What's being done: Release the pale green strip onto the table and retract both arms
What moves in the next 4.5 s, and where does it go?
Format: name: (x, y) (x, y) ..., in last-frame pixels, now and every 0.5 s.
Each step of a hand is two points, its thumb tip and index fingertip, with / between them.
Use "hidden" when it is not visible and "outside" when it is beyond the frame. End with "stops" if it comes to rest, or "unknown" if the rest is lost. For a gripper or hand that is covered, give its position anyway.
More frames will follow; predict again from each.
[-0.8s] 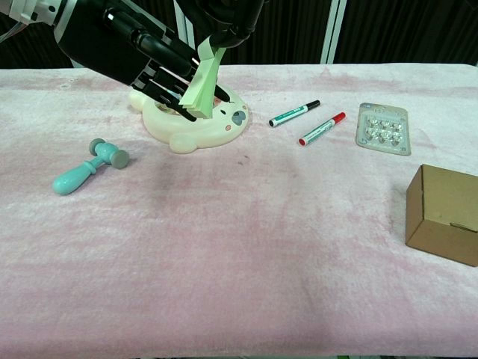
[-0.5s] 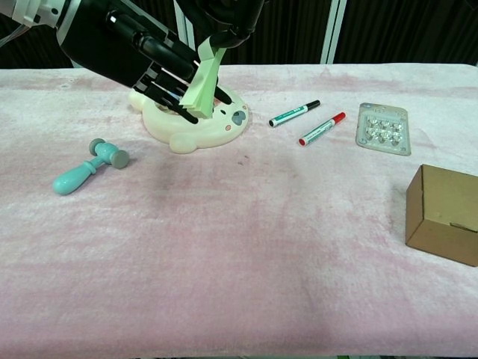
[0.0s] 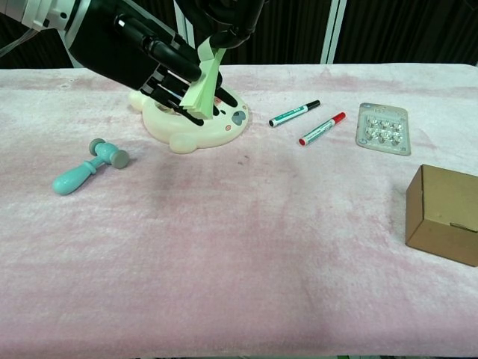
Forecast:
pale green sticky note pad: (204, 85) (207, 86) (206, 86) (185, 102) (151, 118) (134, 134) (146, 168) (153, 197) stops
pale green paper strip: (206, 52) (208, 52) (207, 46) (229, 25) (266, 70) (288, 147) (289, 183) (292, 194) stops
left robot hand: (199, 76)/(219, 81) (203, 78)/(218, 82) (202, 82)/(216, 85) (180, 99)/(195, 100) (146, 116)/(160, 110) (129, 133)/(142, 121) (138, 166)/(153, 151) (137, 194)/(178, 148) (135, 126)/(171, 64) outside
right robot hand: (211, 43)/(210, 37) (212, 44)/(210, 38) (212, 39)/(210, 32) (237, 17)/(234, 11) (274, 62)/(273, 56) (295, 139)/(297, 133) (301, 183)/(293, 172) (318, 200)/(279, 168) (405, 96)/(386, 71) outside

